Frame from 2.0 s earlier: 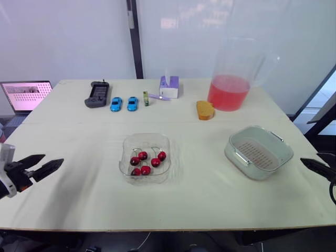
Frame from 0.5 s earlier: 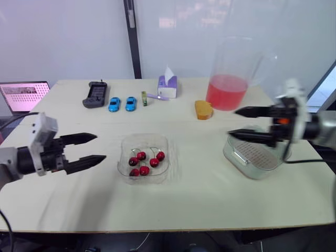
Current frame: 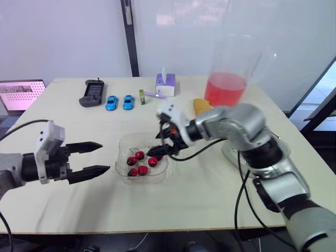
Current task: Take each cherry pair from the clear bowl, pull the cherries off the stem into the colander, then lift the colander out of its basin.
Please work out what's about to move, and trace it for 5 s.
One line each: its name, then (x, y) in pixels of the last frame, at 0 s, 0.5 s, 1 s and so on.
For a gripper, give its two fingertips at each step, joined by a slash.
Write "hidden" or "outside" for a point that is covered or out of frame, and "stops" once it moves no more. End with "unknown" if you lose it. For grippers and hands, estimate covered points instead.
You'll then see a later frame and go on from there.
red cherry: (140, 155) (140, 155) (140, 155) (140, 155) (140, 155) (140, 155) (140, 155) (140, 154) (145, 147) (152, 136) (154, 129)
red cherry: (132, 161) (132, 161) (132, 161) (131, 161) (131, 161) (131, 160) (131, 160) (132, 159) (137, 153) (145, 143) (145, 136)
red cherry: (143, 170) (143, 170) (144, 169) (145, 169) (145, 170) (145, 170) (145, 170) (146, 169) (147, 168) (148, 167) (149, 166)
red cherry: (133, 173) (133, 172) (135, 172) (136, 172) (136, 172) (136, 172) (136, 172) (137, 171) (138, 170) (138, 168) (139, 167)
green forked cherry stem: (134, 150) (134, 150) (133, 150) (132, 150) (132, 150) (132, 149) (132, 149) (133, 148) (138, 139) (145, 127) (146, 118)
green forked cherry stem: (141, 163) (142, 163) (143, 163) hidden hidden hidden (142, 163) (144, 163) (146, 161) (147, 160) (148, 159)
clear plastic bowl: (142, 158) (143, 158) (144, 158) (144, 158) (144, 158) (144, 158) (144, 158) (145, 157) (146, 156) (147, 154) (148, 153)
left gripper: (103, 145)/(110, 167) (96, 151)/(105, 172) (96, 147)/(105, 168) (97, 146)/(106, 167) (97, 145)/(106, 167) (98, 144)/(107, 165) (98, 142)/(108, 164) (99, 141)/(110, 163) (103, 135)/(113, 153) (108, 124)/(117, 138) (120, 116)/(129, 126)
right gripper: (155, 137)/(146, 154) (146, 141)/(138, 157) (145, 143)/(135, 159) (144, 145)/(135, 161) (144, 147)/(135, 162) (144, 147)/(136, 160) (143, 147)/(137, 158) (144, 148)/(139, 157) (148, 142)/(143, 150) (154, 131)/(149, 140) (155, 124)/(150, 134)

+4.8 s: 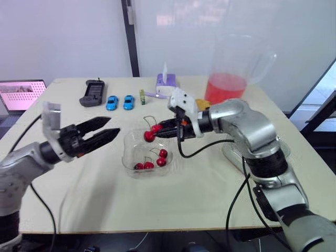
red cherry: (156, 129) (149, 128) (147, 132) (148, 129) (152, 132) (156, 135) (157, 138) (158, 140) (162, 150) (214, 119) (261, 139)
red cherry: (149, 137) (139, 136) (136, 139) (135, 138) (137, 139) (140, 141) (142, 143) (143, 144) (144, 141) (142, 138) (144, 137)
green forked cherry stem: (149, 119) (143, 117) (142, 122) (142, 119) (146, 121) (149, 123) (152, 125) (153, 126) (153, 123) (151, 120) (152, 119)
left gripper: (111, 118)/(120, 129) (135, 112)/(143, 121) (141, 108)/(148, 111) (144, 110)/(146, 110) (149, 112)/(151, 113) (154, 114)/(155, 115) (157, 116)/(159, 118) (158, 117)/(160, 118) (158, 112)/(159, 113) (154, 109)/(156, 110) (156, 108)/(158, 109)
right gripper: (158, 124)/(153, 134) (151, 124)/(146, 134) (148, 126)/(142, 138) (148, 124)/(142, 135) (155, 131)/(150, 143) (163, 137)/(159, 151) (161, 133)/(153, 145) (157, 133)/(149, 140) (160, 145)/(154, 152) (212, 115)/(207, 121) (258, 137)/(254, 141)

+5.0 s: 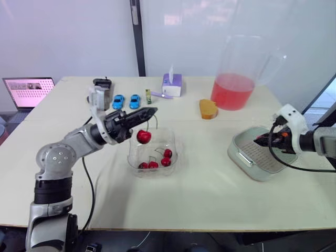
red cherry: (261, 139) (254, 151) hidden hidden hidden hidden (243, 151) (242, 150) (241, 150) (245, 150) hidden
red cherry: (144, 137) (145, 138) (146, 137) (146, 137) (145, 138) (146, 153) (194, 142) (253, 136) (263, 148) (266, 154) (267, 155)
green forked cherry stem: (152, 119) (154, 120) (154, 120) (154, 120) (154, 120) (153, 120) (151, 121) (151, 121) (149, 120) (107, 130) (75, 155)
left gripper: (156, 108)/(158, 109) (158, 108)/(160, 109) (158, 108)/(160, 109) (158, 109)/(160, 110) (159, 109)/(160, 110) (157, 108)/(159, 109) (155, 108)/(157, 109) (155, 108)/(156, 109) (153, 107)/(154, 108) (106, 117)/(108, 118) (72, 142)/(74, 143)
right gripper: (258, 137)/(254, 141) (253, 109)/(240, 117) (212, 118)/(200, 127) (171, 126)/(160, 138) (146, 132)/(136, 143) (146, 147)/(137, 157) (193, 138)/(187, 146) (251, 132)/(245, 138) (267, 124)/(254, 130) (211, 109)/(211, 135) (176, 119)/(182, 151)

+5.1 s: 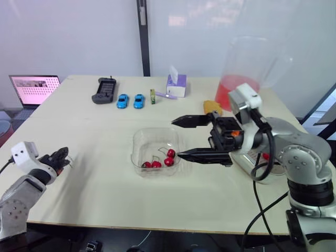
red cherry: (156, 165) (155, 165) (155, 165) (152, 165) (151, 165) (151, 166) (150, 166) (150, 168) stops
red cherry: (146, 165) (146, 166) (145, 166) (142, 166) (141, 166) (141, 166) (140, 167) (141, 168) (141, 168) stops
red cherry pair with stem: (169, 156) (168, 156) (167, 156) (164, 156) (163, 156) (162, 157) (161, 159) stops
clear plastic bowl: (156, 152) (155, 152) (154, 152) (151, 152) (150, 152) (149, 153) (149, 154) (151, 155) stops
left gripper: (67, 148)/(68, 149) (86, 131)/(93, 135) (106, 114)/(118, 121) (121, 132)/(128, 149) (104, 144)/(110, 165) (95, 153)/(103, 175) (94, 154)/(104, 176) (98, 153)/(108, 173) (98, 150)/(108, 170) (98, 147)/(108, 166) (98, 146)/(108, 165)
right gripper: (171, 122)/(177, 154) (179, 127)/(183, 155) (187, 131)/(189, 156) (178, 138)/(173, 153) (159, 143)/(153, 150) (150, 151)/(146, 157) (148, 160)/(145, 166) (147, 164)/(145, 170) (146, 163)/(149, 168) (154, 160)/(158, 169) (155, 161)/(161, 171)

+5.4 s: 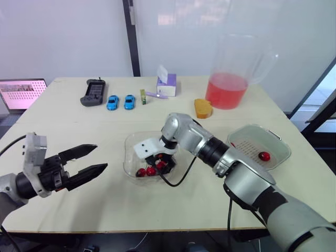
red cherry: (151, 171) (150, 170) (150, 168) (146, 157) (148, 139) (148, 127) (143, 127) (141, 126) stops
red cherry: (141, 173) (141, 171) (141, 170) (139, 163) (140, 145) (138, 133) (132, 132) (130, 131) stops
left gripper: (97, 145)/(108, 164) (97, 145)/(108, 163) (97, 143)/(108, 162) (96, 139)/(107, 157) (102, 109)/(111, 117) (115, 93)/(121, 93) (131, 103)/(136, 103) (139, 108)/(143, 109) (141, 106)/(145, 106) (142, 106)/(143, 106) (141, 104)/(143, 104)
right gripper: (154, 162)/(163, 173) (150, 164)/(157, 171) (148, 164)/(154, 170) (144, 152)/(150, 158) (146, 134)/(151, 142) (146, 123)/(150, 132) (142, 122)/(145, 132) (139, 121)/(142, 130) (139, 122)/(142, 131) (139, 121)/(142, 131) (146, 119)/(150, 138)

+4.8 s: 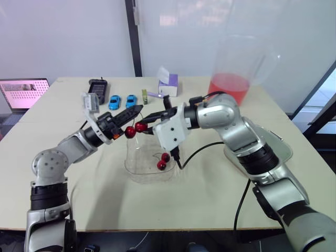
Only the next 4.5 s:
red cherry: (141, 127) (140, 124) (142, 130) (143, 131) (147, 131) (160, 131) (172, 131) (188, 132) (216, 139) (244, 147)
left gripper: (141, 105)/(143, 106) (141, 102)/(142, 103) (145, 107)/(147, 108) (147, 108)/(148, 108) (148, 108)/(150, 109) (147, 107)/(149, 108) (147, 107)/(148, 107) (146, 106)/(148, 106) stops
right gripper: (139, 122)/(142, 132) (156, 116)/(162, 147) (173, 133)/(165, 142) (158, 130)/(150, 138) (148, 127)/(140, 135) (160, 127)/(153, 135) (173, 126)/(166, 134) (185, 125)/(179, 133) (195, 121)/(189, 131) (204, 116)/(200, 129)

